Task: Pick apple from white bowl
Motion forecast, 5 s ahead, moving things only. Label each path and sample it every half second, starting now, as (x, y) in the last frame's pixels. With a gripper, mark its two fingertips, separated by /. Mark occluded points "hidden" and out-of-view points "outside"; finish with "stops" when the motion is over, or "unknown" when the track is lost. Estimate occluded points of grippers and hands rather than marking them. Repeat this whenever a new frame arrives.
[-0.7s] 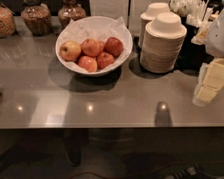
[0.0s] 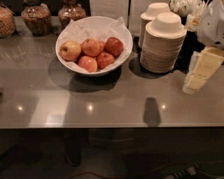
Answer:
robot gripper: (188, 91)/(186, 28) (160, 74)/(160, 23) (133, 56)/(134, 18) (110, 44)/(113, 16) (105, 44)/(106, 17) (103, 46)/(103, 19) (102, 51)/(98, 18) (101, 55)/(94, 18) (98, 55)/(92, 25) (96, 56)/(91, 35) (96, 58)/(91, 38)

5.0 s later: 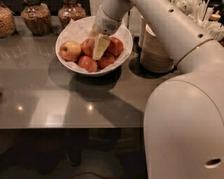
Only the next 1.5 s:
red apple: (91, 48) (92, 47) (96, 44) (105, 37)
robot gripper: (96, 58)/(91, 38) (95, 55)/(91, 39) (100, 51)/(96, 35) (109, 45)/(105, 28)

